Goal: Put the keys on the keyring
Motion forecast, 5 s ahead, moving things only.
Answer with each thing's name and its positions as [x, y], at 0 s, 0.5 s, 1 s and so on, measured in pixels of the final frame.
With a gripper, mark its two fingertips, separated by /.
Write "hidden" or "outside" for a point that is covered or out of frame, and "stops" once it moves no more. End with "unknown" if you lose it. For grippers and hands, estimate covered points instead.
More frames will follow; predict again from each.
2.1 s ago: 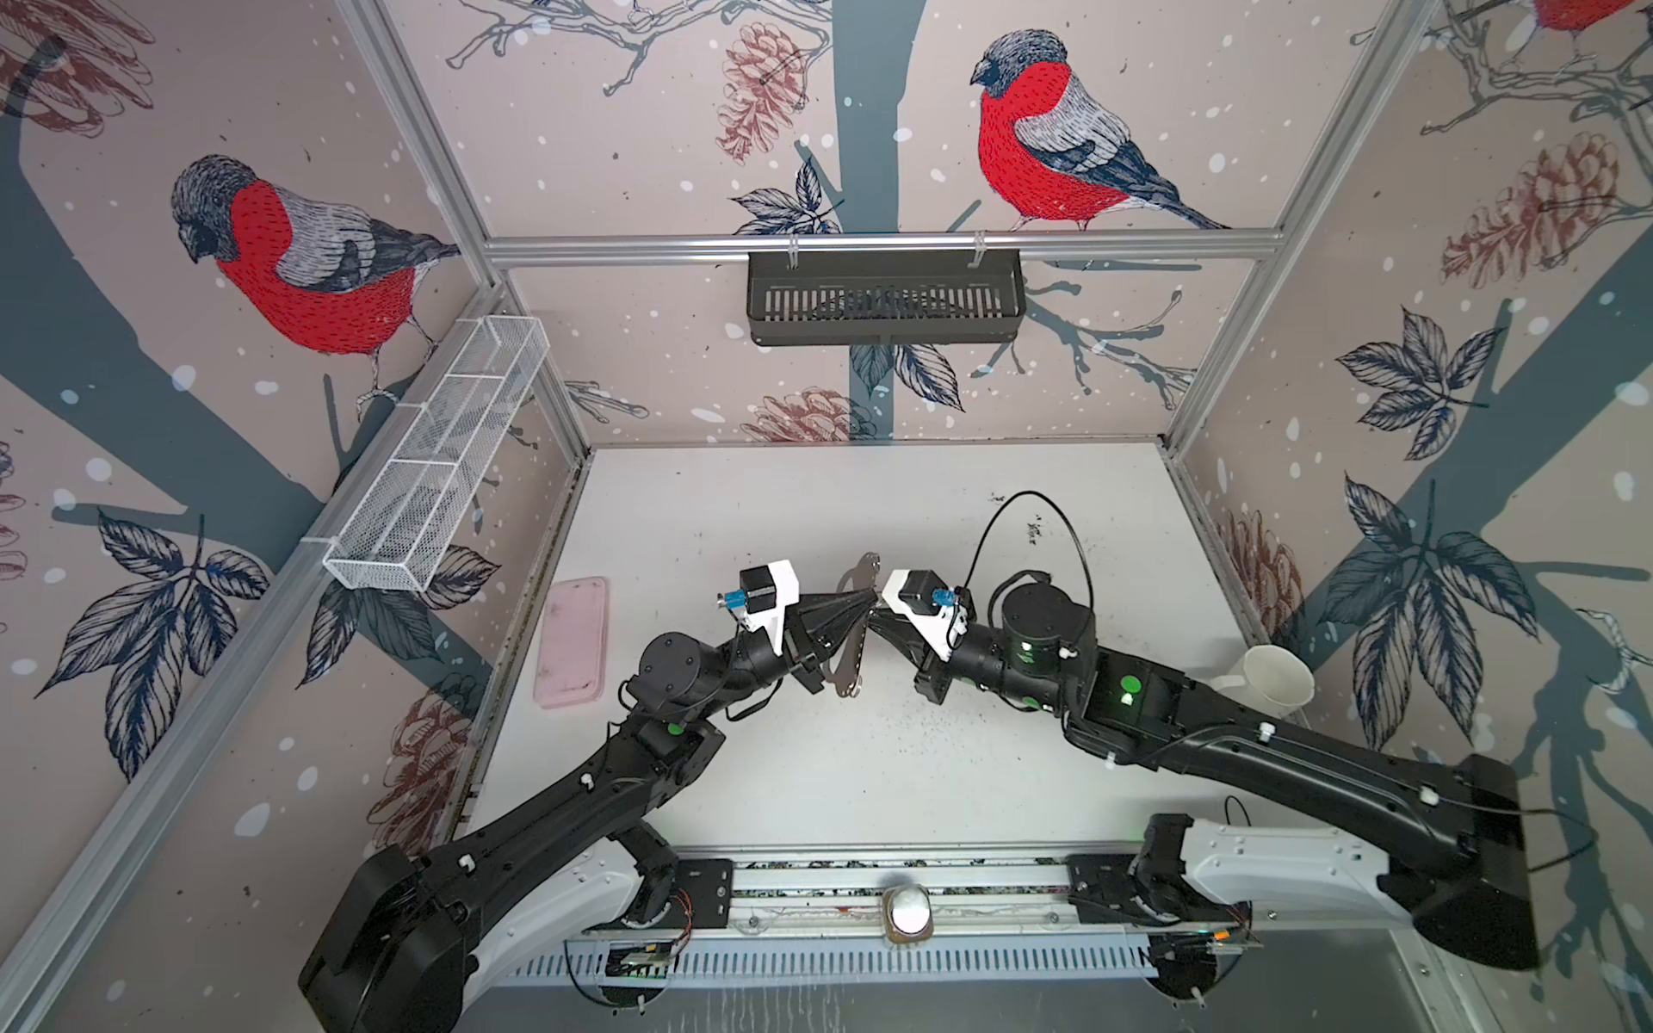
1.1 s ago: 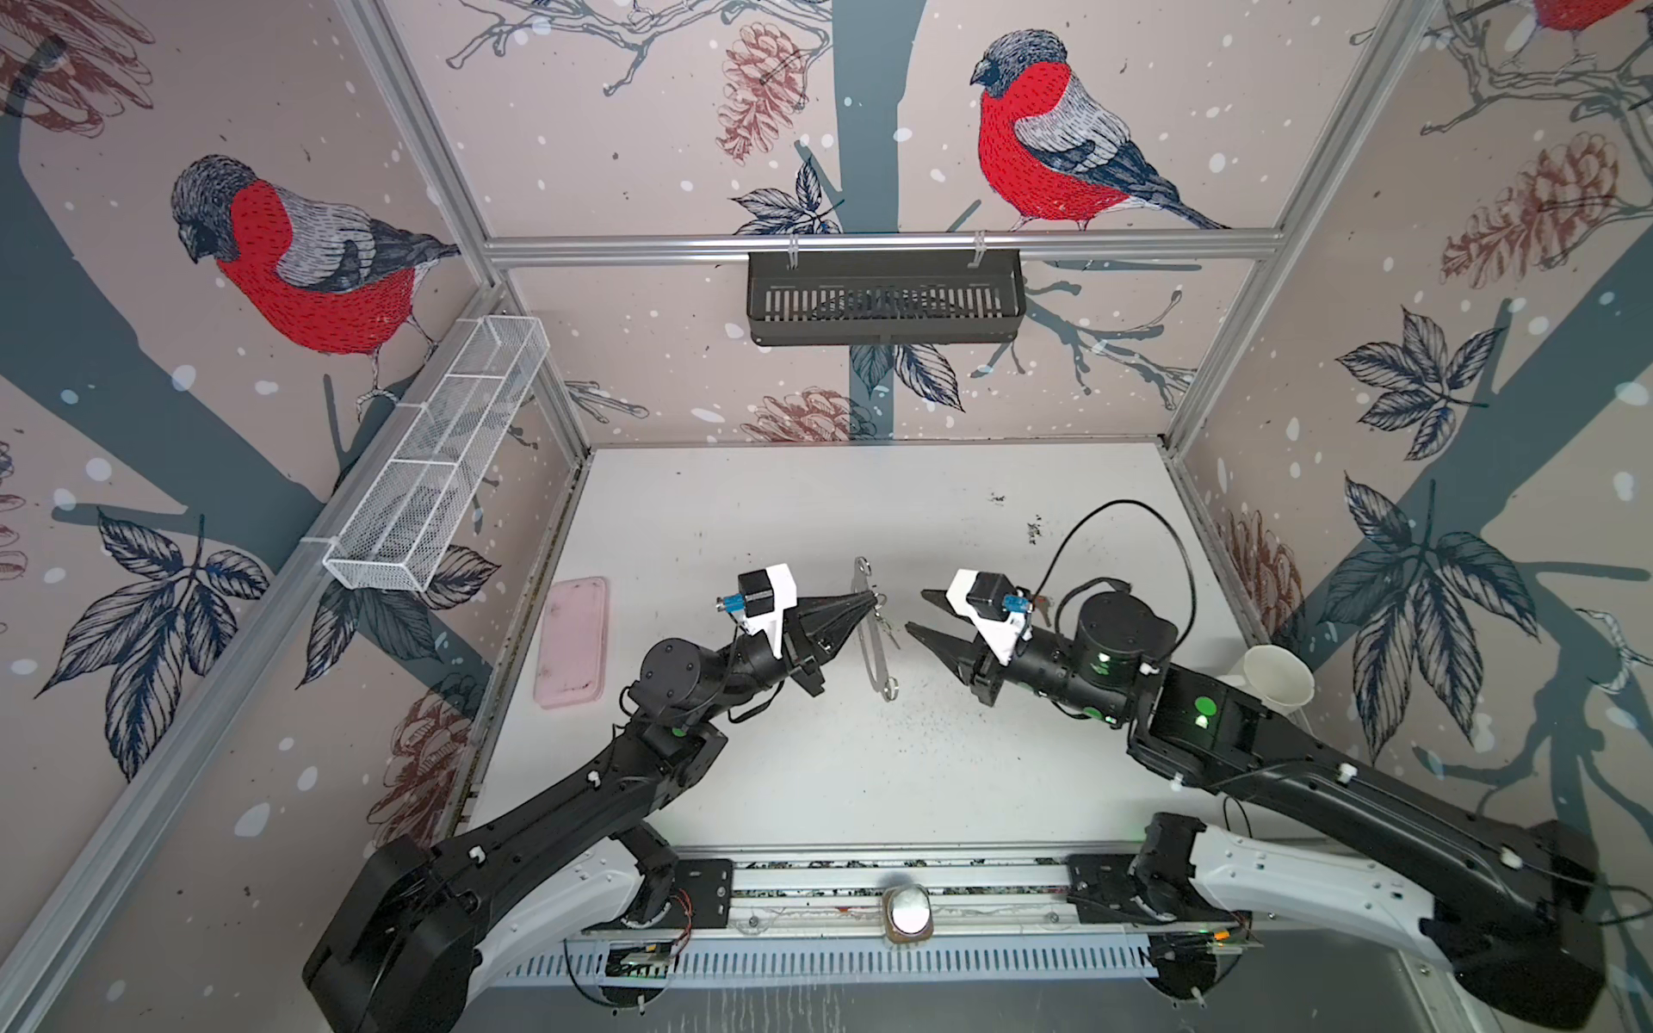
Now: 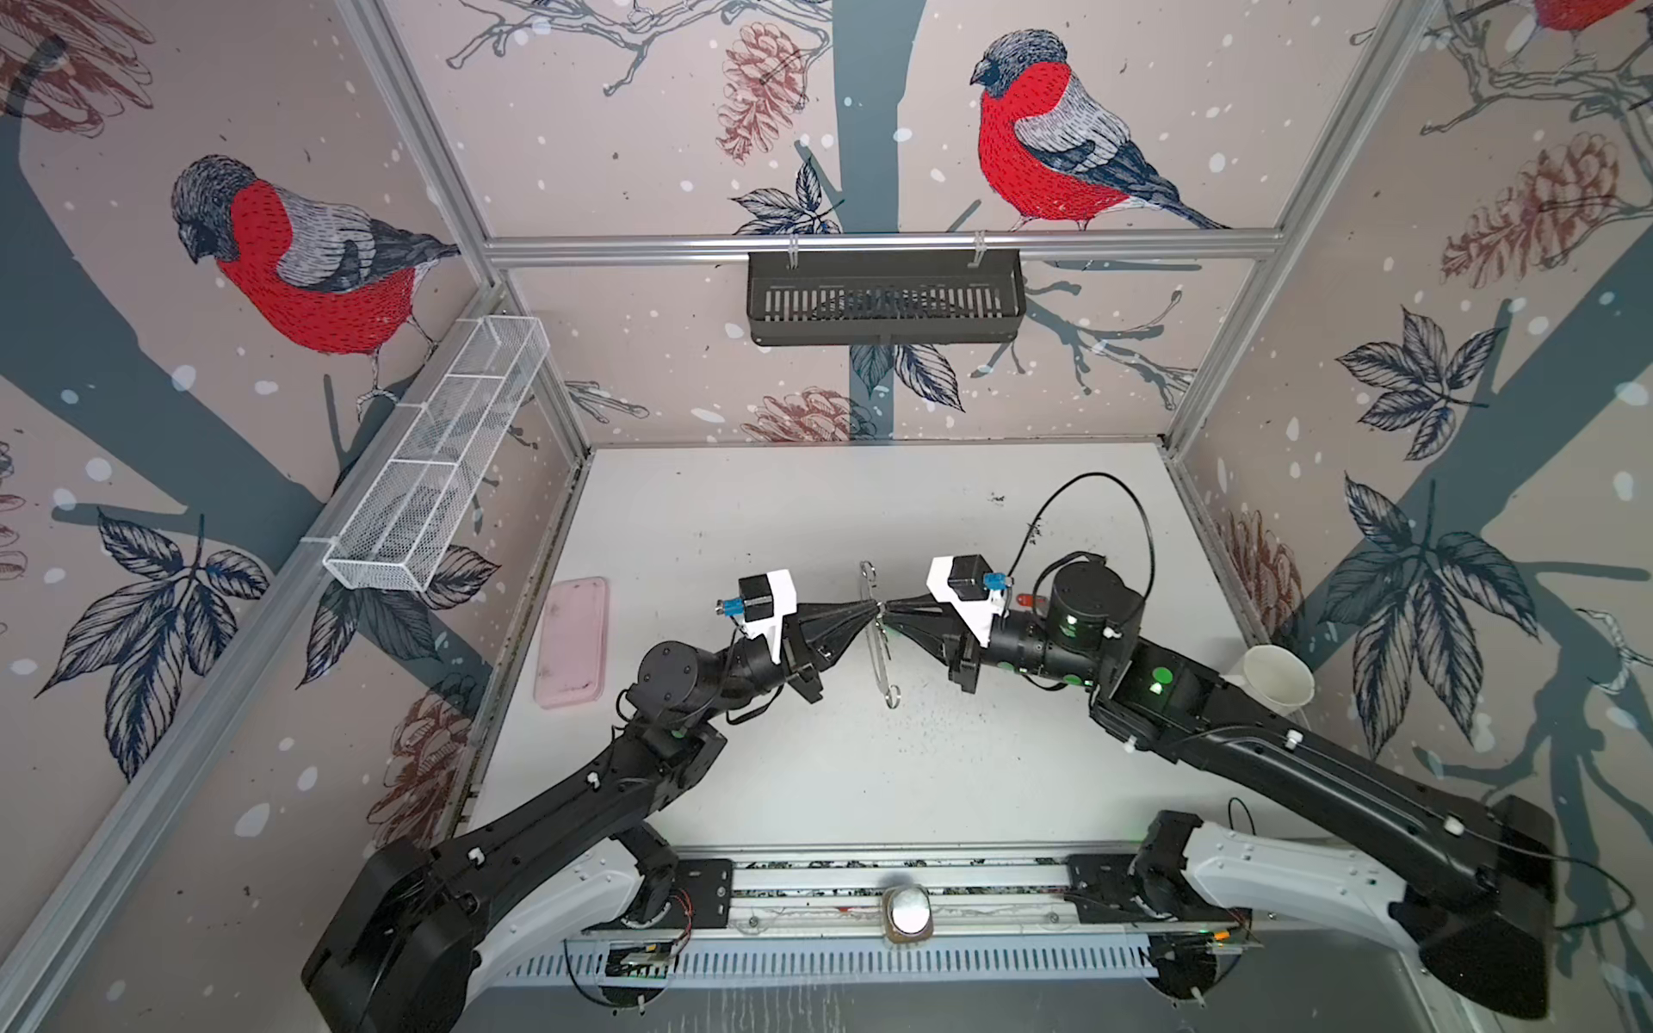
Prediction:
large metal keyring: [878, 630] [876, 635] [876, 633] [880, 627] [882, 613] [887, 596] [899, 595] [904, 603] stops
green-tagged key: [886, 638] [884, 640] [883, 639] [891, 632] [893, 619] [894, 605] [904, 607] [909, 615] stops
robot's left gripper: [876, 604]/[876, 605] [879, 609]/[879, 610] [878, 608]/[878, 609] [873, 598]/[875, 604] [849, 571]/[860, 588] [855, 575]/[864, 586] [876, 573]/[888, 595] [896, 574]/[903, 591] [906, 589]/[907, 594] stops
robot's right gripper: [887, 617]/[890, 608] [886, 620]/[888, 612] [882, 618]/[882, 616] [882, 611]/[882, 609] [888, 601]/[888, 600] [888, 580]/[889, 580] [899, 586]/[899, 586] [900, 596]/[900, 595] [907, 600]/[907, 599] stops

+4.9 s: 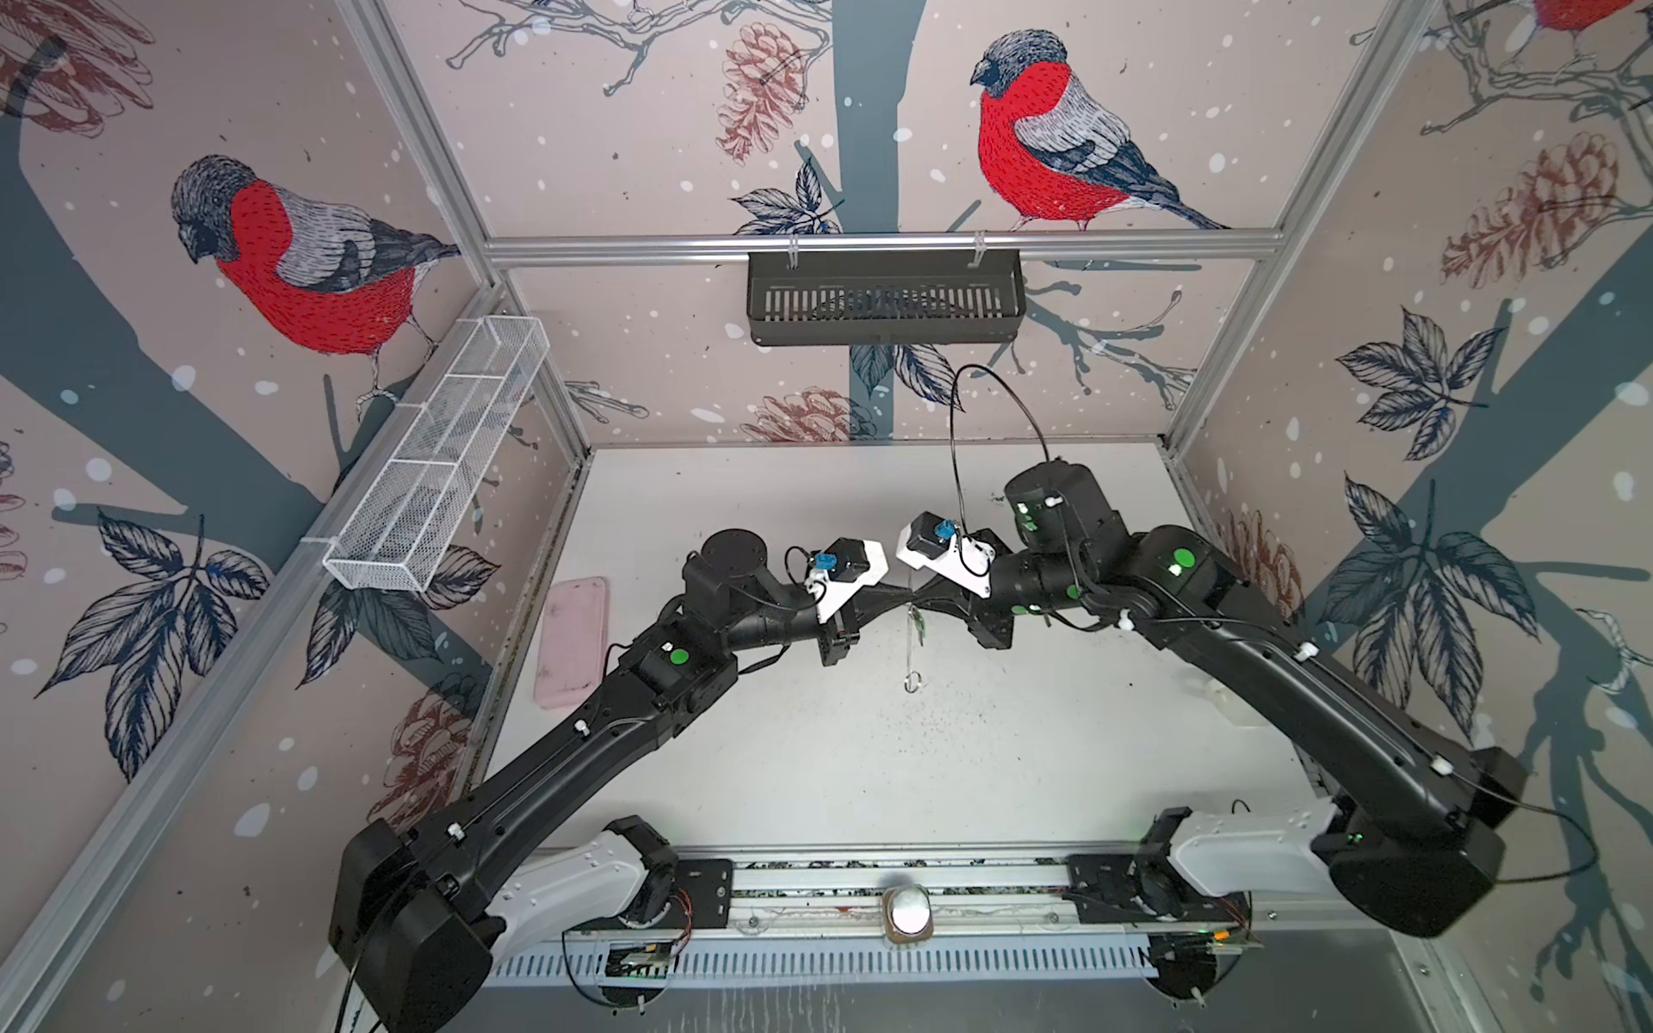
large metal keyring: [909, 615] [908, 611] [905, 609] [898, 610] [884, 614] [873, 612] [879, 612] stops

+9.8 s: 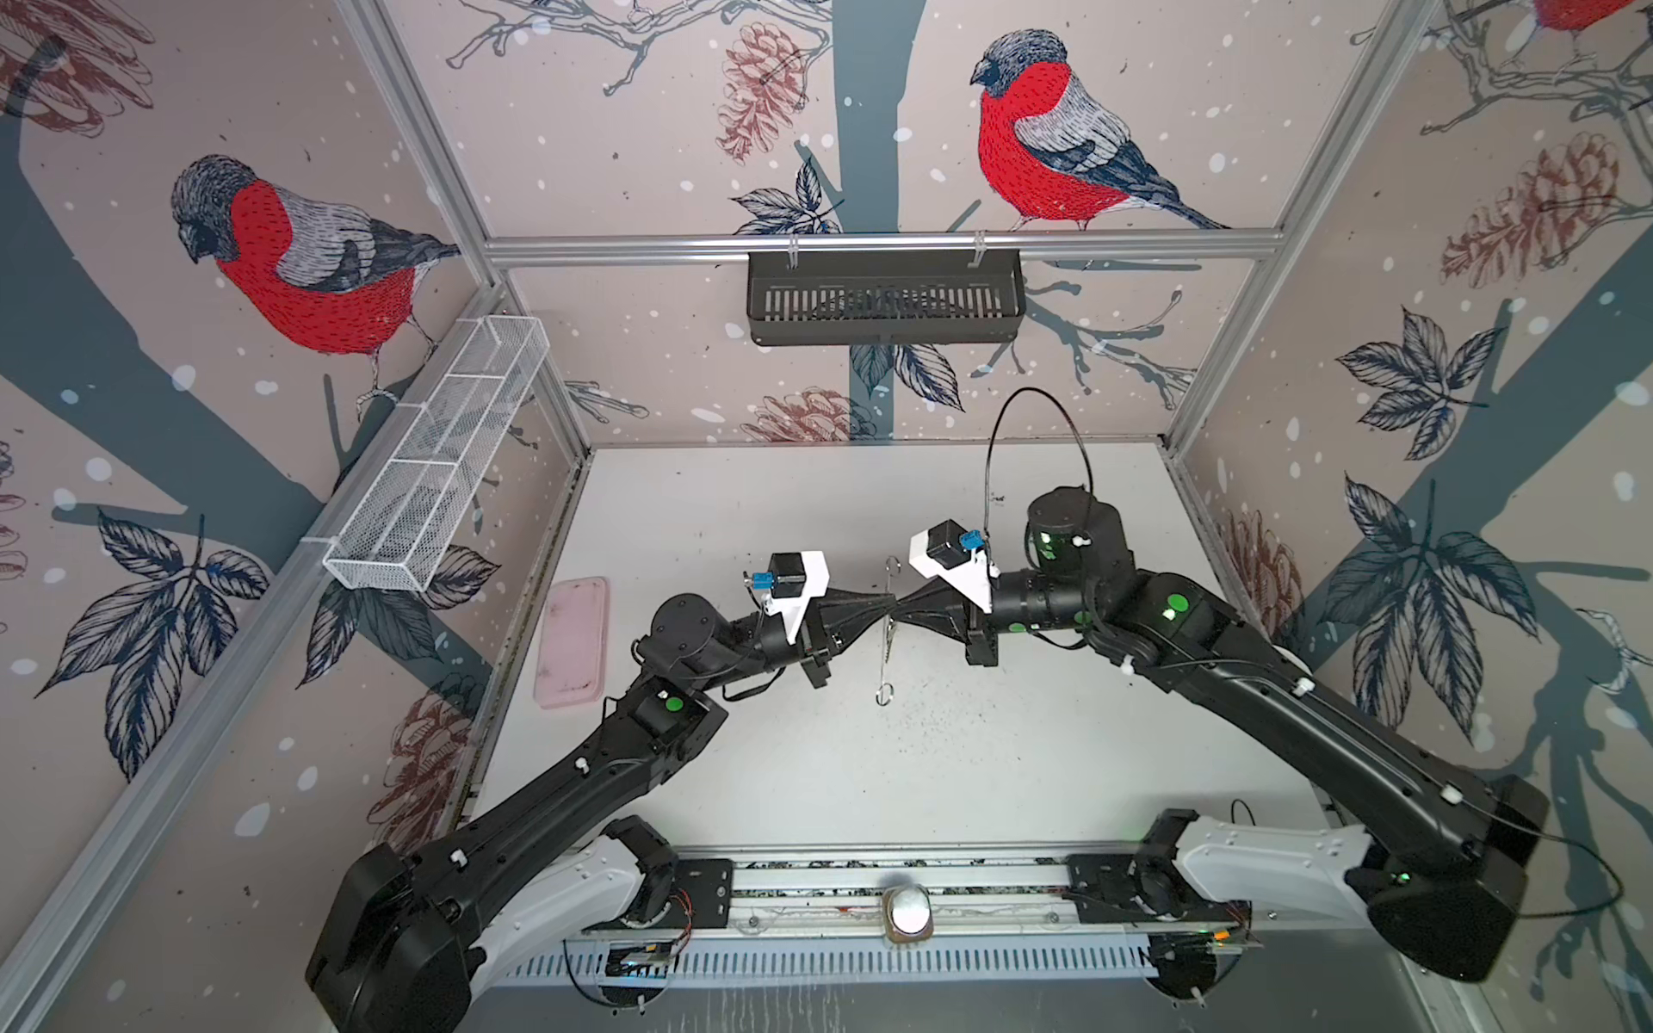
robot's left gripper: [894, 598]/[895, 599] [873, 564]/[882, 583] [876, 578]/[884, 593] [890, 590]/[894, 598] [899, 601]/[899, 602] [896, 597]/[896, 598] [896, 594]/[896, 595] [896, 594]/[896, 596] [887, 579]/[893, 593] [874, 560]/[883, 578] [879, 574]/[892, 599]

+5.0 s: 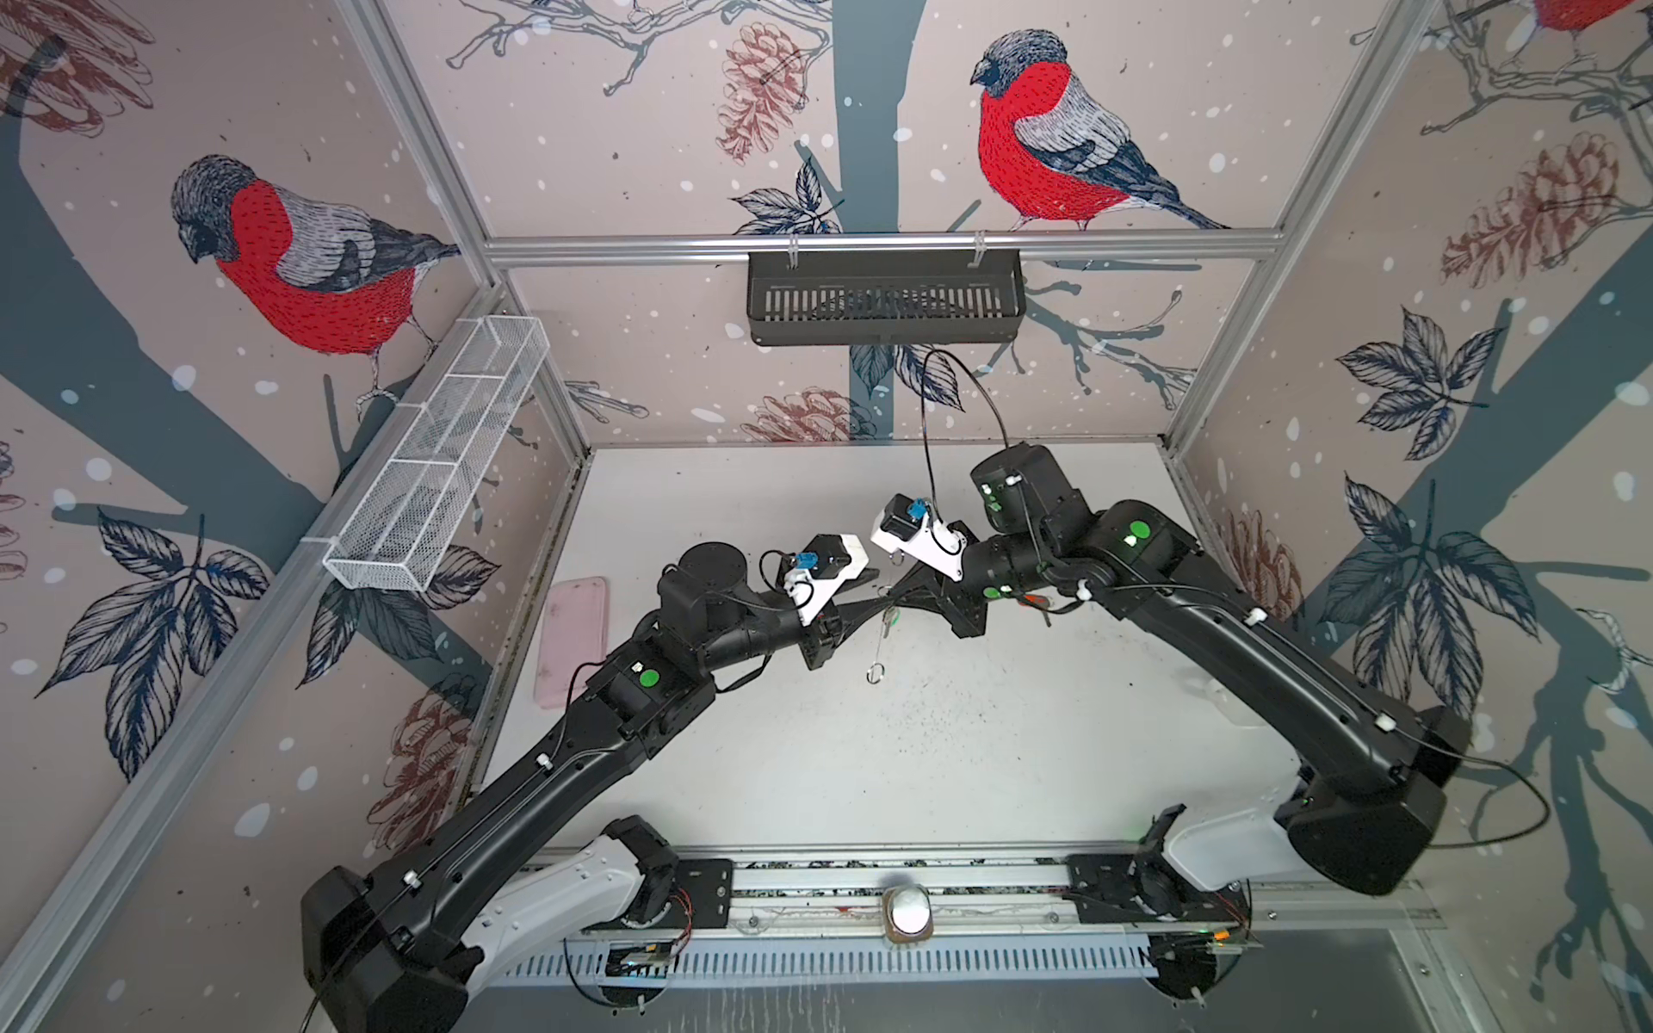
robot's left gripper: [879, 574]/[892, 599] [895, 590]/[898, 598] [895, 602]/[895, 604] [900, 604]/[900, 605] [899, 597]/[899, 598] [895, 594]/[896, 595] [894, 592]/[895, 593] [897, 596]/[897, 597] [897, 596]/[897, 597] [897, 595]/[897, 596] [891, 581]/[892, 582]
robot's right gripper: [890, 598]/[890, 598] [890, 602]/[890, 602] [896, 612]/[896, 612] [901, 617]/[901, 617] [891, 618]/[892, 609] [894, 632]/[897, 611] [899, 631]/[900, 618] [904, 623]/[904, 620] [913, 627]/[917, 604] [931, 630]/[937, 605] [933, 644]/[941, 611]

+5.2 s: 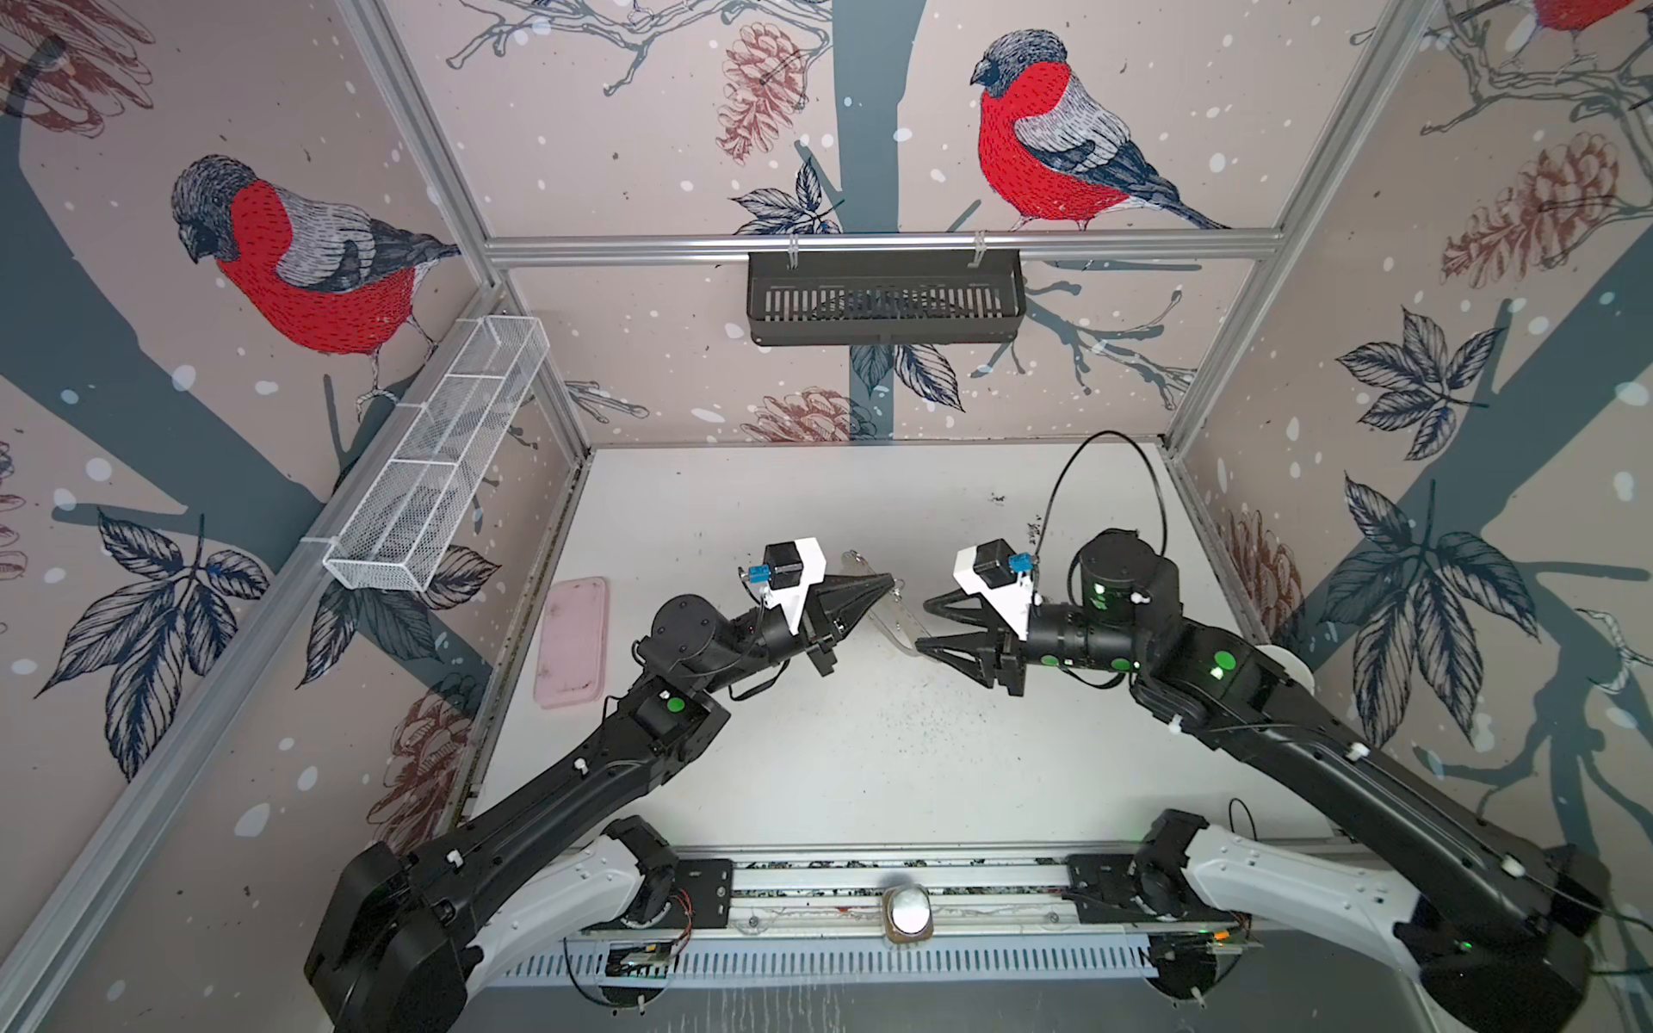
large metal keyring: [883, 604] [890, 602] [887, 598] [906, 560] [920, 525] [919, 519] [917, 519] [913, 514] stops
robot's left gripper: [891, 578]/[891, 579] [895, 574]/[896, 575] [895, 569]/[896, 570] [853, 533]/[868, 549] [901, 591]/[914, 608] [935, 603]/[947, 622] [949, 592]/[961, 614] [914, 579]/[928, 602] [890, 566]/[904, 582] [919, 575]/[929, 587] [930, 571]/[939, 584]
robot's right gripper: [917, 645]/[925, 611] [894, 602]/[900, 590] [898, 594]/[899, 593] [922, 558]/[922, 558] [935, 524]/[936, 524] [931, 522]/[932, 522] [928, 521]/[929, 521] [929, 510]/[930, 510] [925, 515]/[926, 515] stops

